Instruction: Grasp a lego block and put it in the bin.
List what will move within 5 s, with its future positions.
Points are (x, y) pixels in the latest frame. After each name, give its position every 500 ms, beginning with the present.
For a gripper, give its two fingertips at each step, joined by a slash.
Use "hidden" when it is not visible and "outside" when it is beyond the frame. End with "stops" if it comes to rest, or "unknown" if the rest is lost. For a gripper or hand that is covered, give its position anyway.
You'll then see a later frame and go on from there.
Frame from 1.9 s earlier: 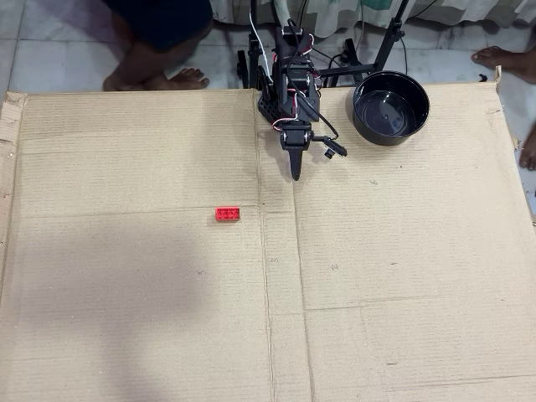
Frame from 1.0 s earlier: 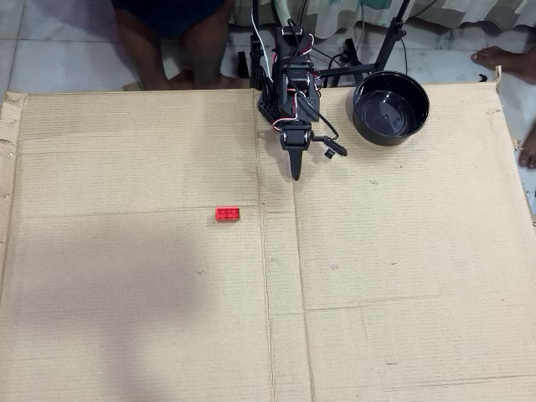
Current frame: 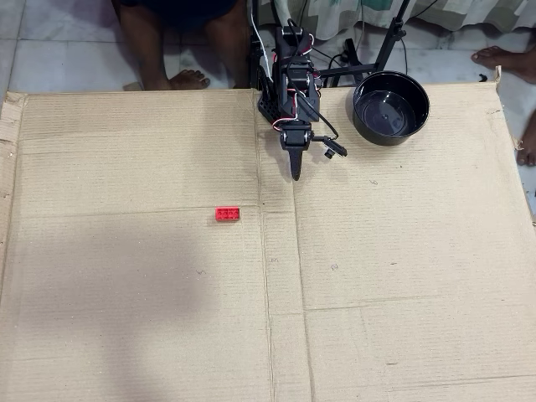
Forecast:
gripper: (296, 181)/(296, 181) (296, 181)/(296, 181) (295, 181)/(295, 181) (292, 181)/(292, 181) (291, 179)/(289, 179) (264, 197)/(244, 186) (240, 215)/(220, 203) (228, 208)/(211, 192) (233, 208)/(225, 190) (232, 227)/(228, 207) (233, 228)/(230, 207)

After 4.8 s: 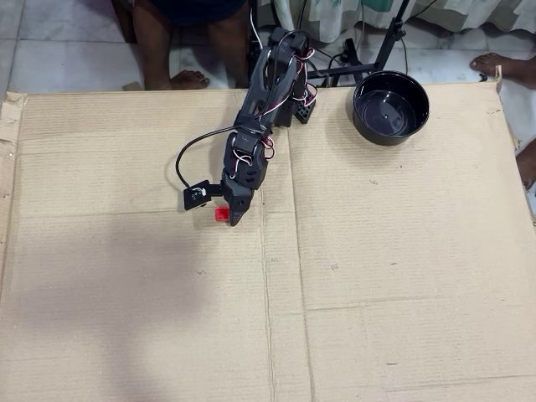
red lego block: (227, 214) (226, 214) (225, 209) (260, 226) (306, 201) (352, 164) (389, 133) (392, 126) (395, 120) (397, 116) (394, 119)
gripper: (232, 227)/(229, 207) (233, 232)/(230, 212) (232, 228)/(231, 221) (257, 240)/(253, 234) (333, 231)/(326, 229) (373, 183)/(364, 184) (406, 125)/(399, 132) (418, 87)/(413, 95) (413, 83)/(409, 91) (406, 103)/(388, 131) (383, 151)/(358, 169)

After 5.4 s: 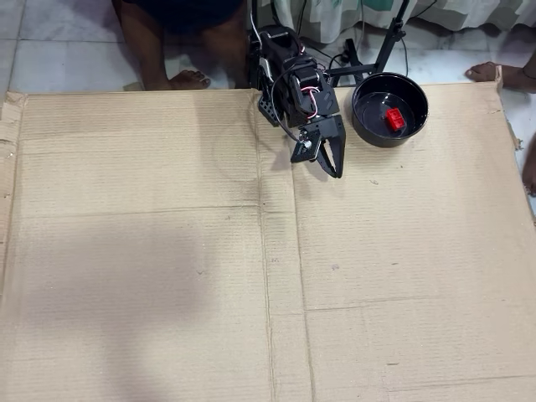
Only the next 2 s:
gripper: (337, 179)/(336, 179) (307, 183)/(307, 183) (304, 183)/(304, 183) stops

